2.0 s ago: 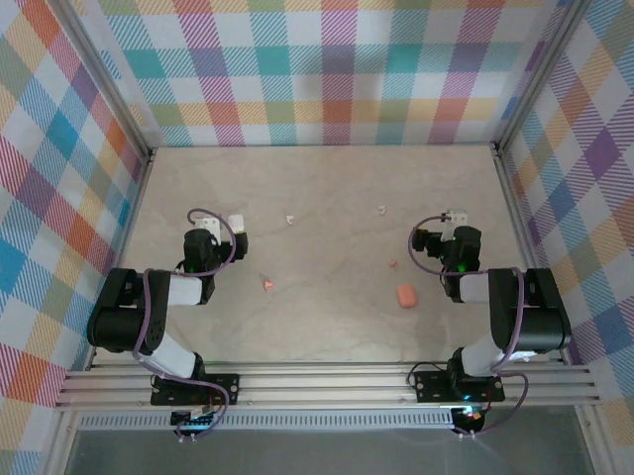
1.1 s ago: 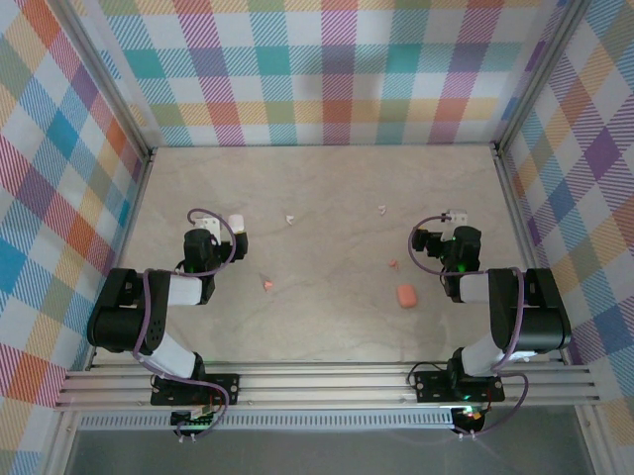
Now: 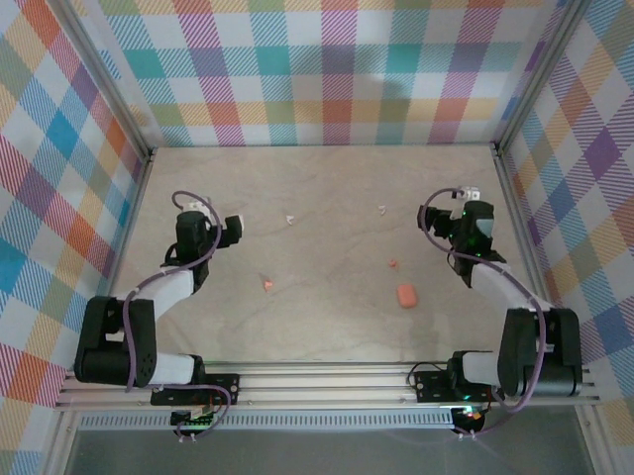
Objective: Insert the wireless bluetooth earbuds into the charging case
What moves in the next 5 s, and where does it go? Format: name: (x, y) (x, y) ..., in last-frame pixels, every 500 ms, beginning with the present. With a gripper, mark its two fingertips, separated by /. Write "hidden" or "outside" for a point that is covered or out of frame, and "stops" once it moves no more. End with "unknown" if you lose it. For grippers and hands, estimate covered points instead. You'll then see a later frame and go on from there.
pink charging case: (406, 296) (406, 296) (406, 296) (406, 296) (406, 296) (388, 270) (370, 249) (365, 241) (362, 235) (361, 235) (356, 227)
robot's left gripper: (197, 224)/(231, 219) (240, 241)/(269, 236) (278, 257)/(307, 256) (284, 259)/(310, 259) (286, 260)/(312, 261) (284, 251)/(309, 258) (298, 253)/(317, 261) (334, 251)/(350, 263) (352, 234)/(365, 241) (363, 234)/(369, 238) (355, 228)/(359, 231)
robot's right gripper: (426, 207)/(460, 211) (400, 252)/(434, 260) (400, 291)/(428, 294) (396, 297)/(420, 299) (398, 297)/(413, 298) (380, 269)/(394, 271) (359, 244)/(370, 250) (358, 234)/(367, 243) (357, 230)/(365, 240) (357, 229)/(364, 239) (358, 216)/(373, 233)

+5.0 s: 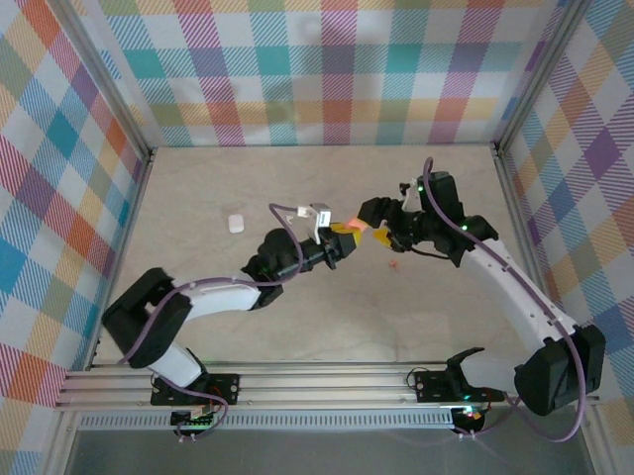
pink charging case: (356, 227) (318, 214) (321, 236) (320, 238) (319, 235) (320, 233) (321, 230) (320, 228) (319, 228) (317, 230) (314, 236)
robot's left gripper: (355, 228)/(358, 230) (318, 219)/(320, 224) (320, 239)/(320, 245) (321, 243)/(321, 248) (318, 242)/(318, 246) (292, 208)/(303, 227) (318, 221)/(319, 235) (319, 226)/(320, 235) (320, 233)/(320, 237) (316, 234)/(317, 238) (313, 242)/(314, 247)
robot's right gripper: (358, 216)/(374, 232) (354, 228)/(365, 217) (337, 243)/(339, 228) (329, 241)/(329, 235) (322, 242)/(322, 238) (325, 238)/(325, 234) (325, 234)/(326, 229) (324, 233)/(325, 228) (323, 234)/(324, 229) (321, 229)/(324, 220) (320, 225)/(327, 217)

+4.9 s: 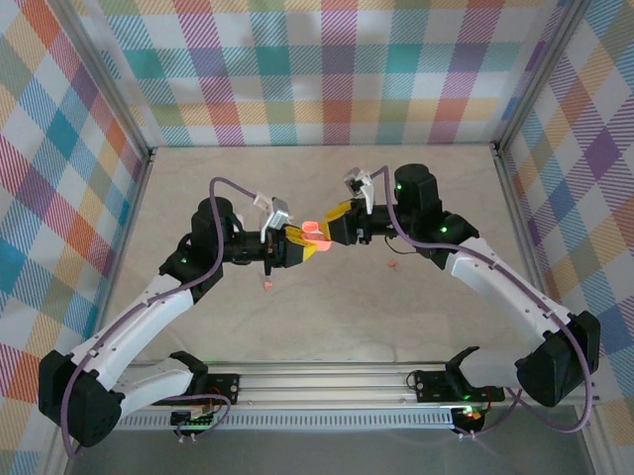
pink earbud: (392, 263) (392, 263) (392, 263) (392, 263) (392, 263) (392, 263) (392, 265) (391, 260) hidden hidden (331, 221)
robot's left gripper: (314, 242)/(315, 247) (309, 240)/(312, 244) (303, 239)/(306, 242) (302, 243)/(305, 246) (305, 248)/(308, 251) (306, 250)/(309, 253) (305, 250)/(308, 254) (305, 252)/(308, 255) (308, 248)/(311, 251) (319, 246)/(321, 250) (319, 242)/(322, 246)
robot's right gripper: (321, 226)/(326, 218) (321, 228)/(330, 220) (339, 214)/(351, 212) (375, 244)/(389, 243) (382, 262)/(396, 257) (385, 267)/(399, 262) (388, 267)/(396, 264) (386, 264)/(393, 262) (388, 237)/(393, 236) (357, 223)/(362, 220) (336, 226)/(341, 222)

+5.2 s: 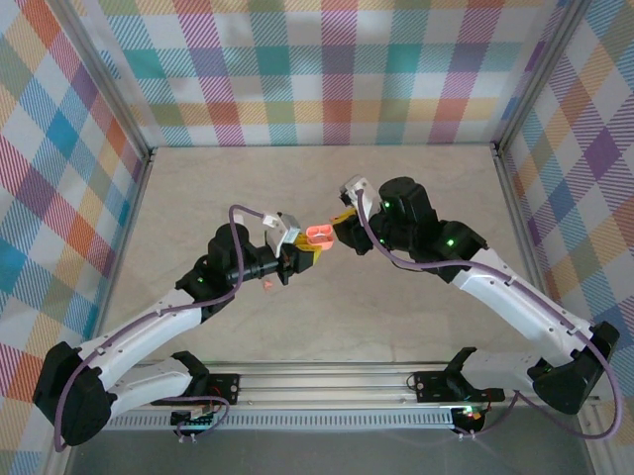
pink charging case: (320, 237) (319, 237) (318, 237) (318, 237) (320, 240) (320, 241) (317, 239) (315, 236) (297, 243) (276, 252) (243, 274)
pink earbud: (331, 221) (325, 227) (322, 231) (322, 232) (322, 237) (323, 239) (322, 237) (320, 235) (303, 242) (282, 251) (248, 272)
robot's left gripper: (317, 244)/(320, 248) (316, 243)/(319, 248) (315, 243)/(319, 248) (315, 243)/(318, 247) (317, 246)/(320, 250) (317, 247)/(320, 252) (315, 245)/(319, 250) (312, 242)/(315, 246) (306, 244)/(310, 248) (275, 260)/(279, 263) (240, 284)/(244, 287)
robot's right gripper: (334, 224)/(339, 219) (327, 230)/(331, 225) (327, 235)/(331, 230) (326, 236)/(330, 231) (327, 242)/(332, 235) (324, 249)/(330, 240) (322, 251)/(331, 238) (331, 231)/(339, 224) (319, 241)/(325, 236) (318, 233)/(326, 229) (281, 258)/(289, 258)

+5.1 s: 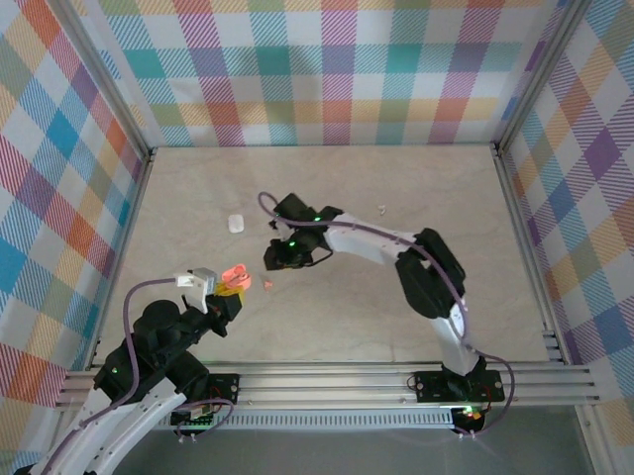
pink charging case: (236, 278) (233, 279) (229, 280) (228, 279) (228, 279) (232, 277) (248, 272) (274, 265) (277, 261) (280, 258) (282, 256)
pink earbud: (242, 276) (238, 277) (235, 278) (233, 277) (233, 277) (237, 275) (254, 271) (281, 264) (284, 260) (287, 257) (289, 255)
pink earbud: (267, 285) (267, 285) (267, 285) (267, 285) (269, 286) (286, 281) (323, 271) (360, 264) stops
robot's left gripper: (237, 286)/(242, 288) (232, 288)/(238, 290) (230, 288)/(236, 289) (229, 287)/(234, 289) (228, 287)/(234, 289) (230, 287)/(236, 288) (248, 279)/(253, 280) (274, 272)/(279, 273) (282, 262)/(287, 263) stops
robot's right gripper: (269, 268)/(278, 267) (268, 281)/(278, 280) (263, 282)/(275, 280) (262, 286)/(275, 284) (266, 285)/(275, 283) (275, 282)/(283, 279) (322, 266)/(330, 265) (350, 262)/(362, 262) stops

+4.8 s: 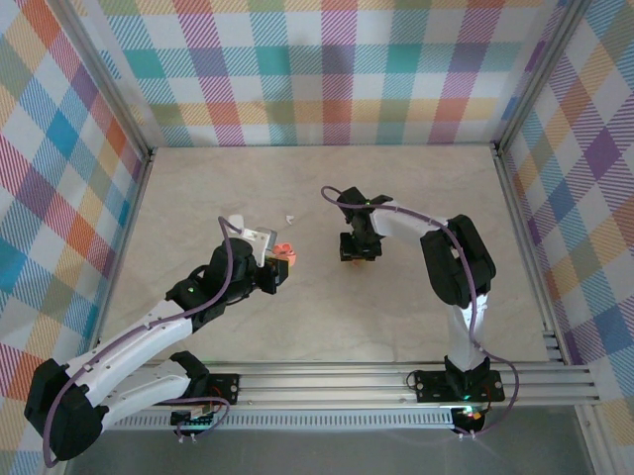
pink charging case: (282, 255) (282, 256) (281, 256) (291, 260) (296, 261) (306, 248) (317, 236) (316, 234) (313, 224) (312, 215) (311, 215)
pink earbud: (289, 254) (289, 255) (288, 255) (297, 259) (302, 261) (312, 247) (323, 234) (322, 233) hidden hidden hidden
pink earbud: (358, 262) (358, 262) (358, 262) (355, 251) hidden hidden hidden hidden (306, 220) stops
robot's left gripper: (282, 262)/(287, 263) (281, 261)/(286, 263) (281, 263)/(286, 264) (291, 266)/(296, 269) (293, 274)/(297, 277) (304, 254)/(308, 257) (315, 242)/(319, 246) (315, 238)/(319, 242) (313, 226)/(317, 229) (312, 222)/(317, 226) (311, 221)/(315, 224)
robot's right gripper: (348, 259)/(360, 259) (349, 260)/(359, 260) (351, 260)/(358, 260) (350, 248)/(357, 248) (351, 228)/(357, 228) (349, 218)/(355, 218) (333, 219)/(338, 219) (312, 214)/(316, 214) (308, 212)/(313, 212) stops

